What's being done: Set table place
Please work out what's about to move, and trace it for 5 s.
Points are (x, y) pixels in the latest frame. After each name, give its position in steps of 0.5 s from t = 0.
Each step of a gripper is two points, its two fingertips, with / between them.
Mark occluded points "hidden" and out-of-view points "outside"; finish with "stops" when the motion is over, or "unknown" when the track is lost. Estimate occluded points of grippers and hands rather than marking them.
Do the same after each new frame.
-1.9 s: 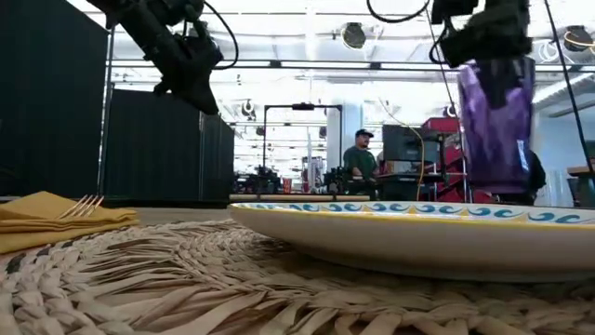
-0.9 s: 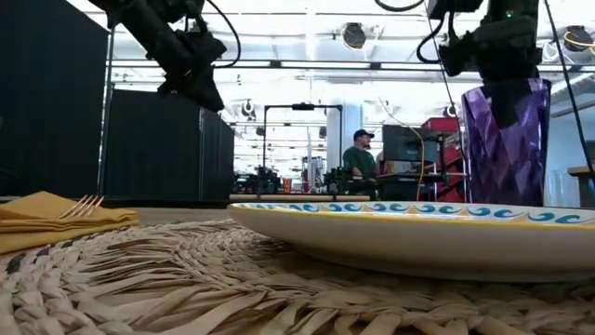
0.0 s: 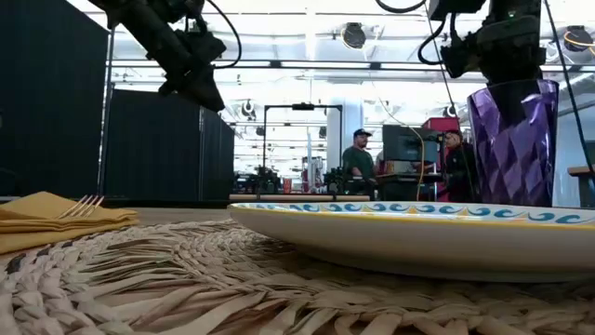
left gripper: (218, 112)/(224, 109) (218, 112)/(224, 109) (218, 112)/(225, 108) (203, 80)/(207, 75) (187, 49)/(190, 41) (175, 26)/(176, 17) (174, 23)/(174, 14) (173, 23)/(173, 14) (172, 26)/(172, 17) (172, 30)/(171, 20) (171, 31)/(170, 21)
right gripper: (516, 125)/(506, 125) (514, 114)/(504, 115) (483, 61)/(480, 61) (499, 51)/(494, 45) (515, 41)/(508, 28) (531, 35)/(522, 17) (535, 45)/(526, 25) (536, 55)/(527, 33) (532, 68)/(522, 46) (534, 74)/(524, 51) (543, 76)/(534, 51)

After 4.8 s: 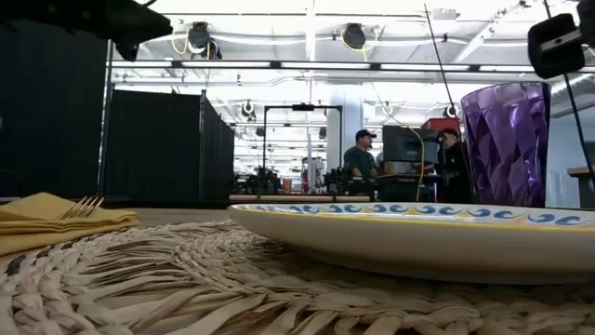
purple faceted cup: (507, 152) (507, 152) (507, 152) (503, 152) (492, 153) (473, 154) stops
left gripper: (171, 32)/(170, 21) (171, 31)/(170, 20) (171, 30)/(170, 20) (171, 29)/(170, 19) (170, 29)/(169, 19) (170, 29)/(169, 19) (170, 30)/(170, 19) (173, 35)/(172, 25) (178, 47)/(178, 37) (177, 77)/(177, 68) (176, 108)/(176, 98)
right gripper: (538, 74)/(529, 50) (550, 77)/(542, 53) (562, 80)/(554, 56) (555, 89)/(548, 66) (535, 95)/(529, 76) (512, 111)/(506, 90) (505, 110)/(499, 90) (499, 110)/(492, 91) stops

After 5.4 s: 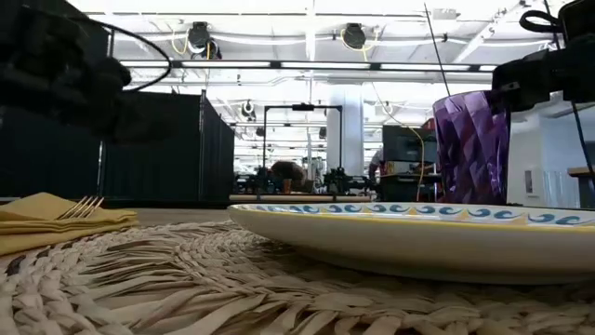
left gripper: (175, 133)/(175, 123) (171, 121)/(171, 111) (167, 108)/(168, 99) (164, 96)/(165, 87) stops
right gripper: (499, 109)/(493, 89) (499, 109)/(493, 89) (499, 109)/(493, 89) (499, 109)/(493, 89) (499, 88)/(494, 70) (504, 80)/(499, 62) (506, 87)/(501, 69) (501, 97)/(496, 80) stops

